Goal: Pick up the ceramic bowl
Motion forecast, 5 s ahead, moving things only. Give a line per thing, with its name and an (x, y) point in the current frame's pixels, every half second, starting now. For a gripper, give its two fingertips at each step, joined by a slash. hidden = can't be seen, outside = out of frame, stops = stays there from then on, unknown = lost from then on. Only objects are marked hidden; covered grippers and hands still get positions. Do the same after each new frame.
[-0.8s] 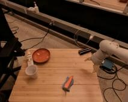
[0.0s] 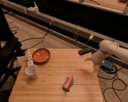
robot's right gripper: (93, 73)/(85, 62) (93, 73)/(86, 62) (93, 73)/(86, 62) (92, 72)/(85, 61) (81, 67)/(74, 57) (69, 65)/(60, 56) (71, 65)/(62, 57) (63, 61)/(54, 53) (55, 60)/(47, 52) (50, 63)/(42, 56) (47, 62)/(43, 59)

